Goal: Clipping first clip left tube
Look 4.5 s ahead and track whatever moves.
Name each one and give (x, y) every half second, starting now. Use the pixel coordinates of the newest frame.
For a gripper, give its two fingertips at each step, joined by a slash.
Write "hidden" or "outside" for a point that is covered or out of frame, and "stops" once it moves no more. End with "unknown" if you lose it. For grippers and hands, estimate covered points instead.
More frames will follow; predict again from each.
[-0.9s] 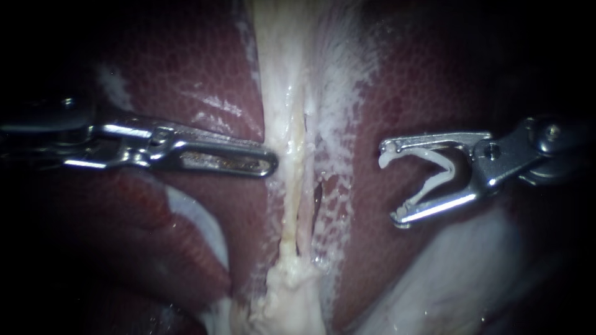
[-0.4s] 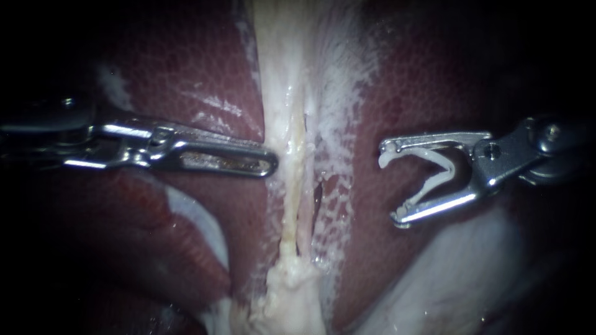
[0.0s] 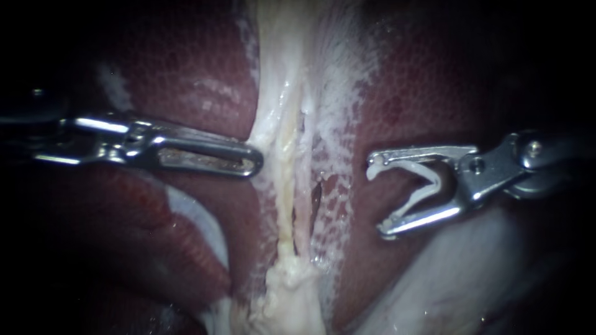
white surgical clip: (408, 188) (361, 219) (329, 236) (307, 243) (285, 251) (267, 256) (251, 262) (250, 269) (250, 274) (257, 272)
yellowish cystic duct: (286, 186) (271, 186) (264, 186) stops
left gripper: (260, 156)/(263, 166) (244, 150)/(246, 160) (237, 148)/(239, 158) stops
right gripper: (369, 157)/(382, 235) (324, 189)/(333, 261) (296, 207)/(301, 275) (278, 216)/(279, 282) (261, 225)/(258, 290) (239, 233)/(245, 295) (217, 241)/(234, 300) (216, 252)/(231, 308) (219, 258)/(233, 313) (227, 258)/(240, 308)

